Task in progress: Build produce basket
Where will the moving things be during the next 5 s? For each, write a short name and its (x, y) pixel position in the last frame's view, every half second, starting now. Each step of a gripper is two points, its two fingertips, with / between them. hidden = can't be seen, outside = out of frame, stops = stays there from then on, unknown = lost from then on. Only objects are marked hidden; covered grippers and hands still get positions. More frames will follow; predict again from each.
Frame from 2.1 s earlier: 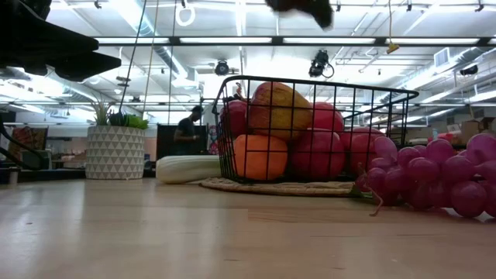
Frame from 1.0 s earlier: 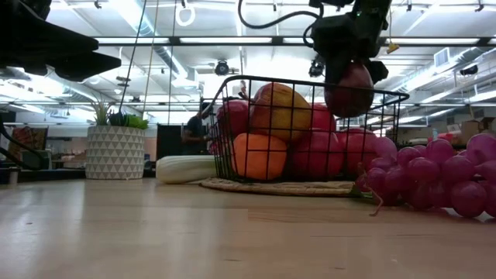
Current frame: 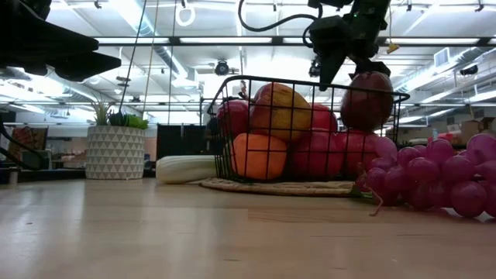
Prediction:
bunch of purple grapes: (436, 176) (436, 176) (436, 176) (436, 176) (436, 176) (436, 176) (436, 173) (436, 160) (419, 53) (358, 41) (302, 59)
robot's right gripper: (322, 90)/(347, 108) (301, 51)/(322, 76) (305, 34)/(333, 66) (393, 64)/(415, 77) (399, 116)/(439, 128) (389, 179)/(428, 184) (389, 190)/(417, 188) (415, 191)/(426, 190) (377, 75)/(389, 92) (302, 7)/(310, 26) (275, 53)/(281, 63)

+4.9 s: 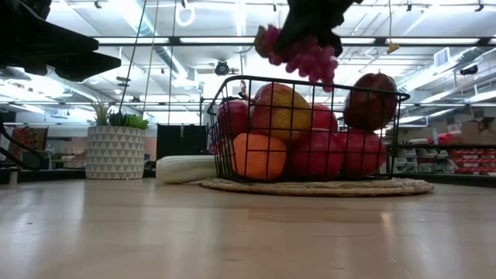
bunch of purple grapes: (301, 56) (308, 71) (315, 86) (313, 99) (312, 105) stops
robot's left gripper: (120, 62)/(97, 44) (120, 62)/(97, 44) (120, 62)/(97, 45) (120, 62)/(97, 45) (120, 62)/(97, 45) (120, 62)/(97, 45) (121, 57)/(99, 25) (136, 55)/(130, 21) (147, 77)/(146, 44) (144, 111)/(146, 82) (136, 138)/(141, 117)
robot's right gripper: (276, 47)/(283, 58) (278, 64)/(282, 74) (293, 80)/(301, 90) (287, 76)/(302, 95) (296, 49)/(310, 81) (337, 22)/(343, 46) (365, 29)/(368, 60) (380, 14)/(371, 56) (392, 20)/(377, 54) (426, 13)/(392, 53) (422, 31)/(391, 73)

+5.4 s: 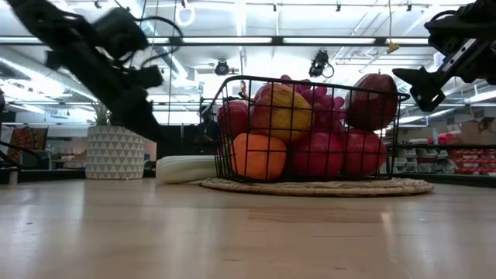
pale green celery: (226, 168) (226, 168) (226, 166) (242, 123) (261, 71) (274, 31) (281, 11) (286, 4) (286, 0) (273, 48) (282, 84)
robot's left gripper: (161, 140)/(166, 140) (176, 166)/(179, 169) (175, 172)/(176, 175) (186, 138)/(188, 139) (207, 78)/(209, 77) (218, 44)/(215, 47) outside/(213, 11) outside outside/(217, 2) (209, 61)/(211, 55) (225, 93)/(227, 88)

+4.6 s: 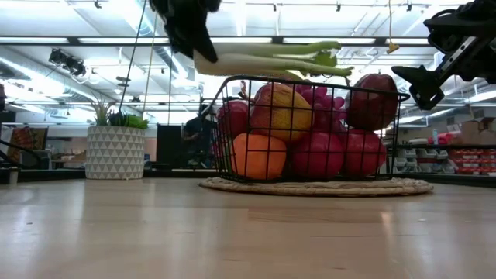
pale green celery: (270, 60) (285, 90) stops
robot's left gripper: (212, 66)/(215, 59) (226, 99)/(228, 94) (223, 77)/(224, 65) (203, 48)/(204, 31) (165, 49)/(161, 22) (148, 64)/(138, 37) (131, 51)/(100, 20) (127, 50)/(94, 11) stops

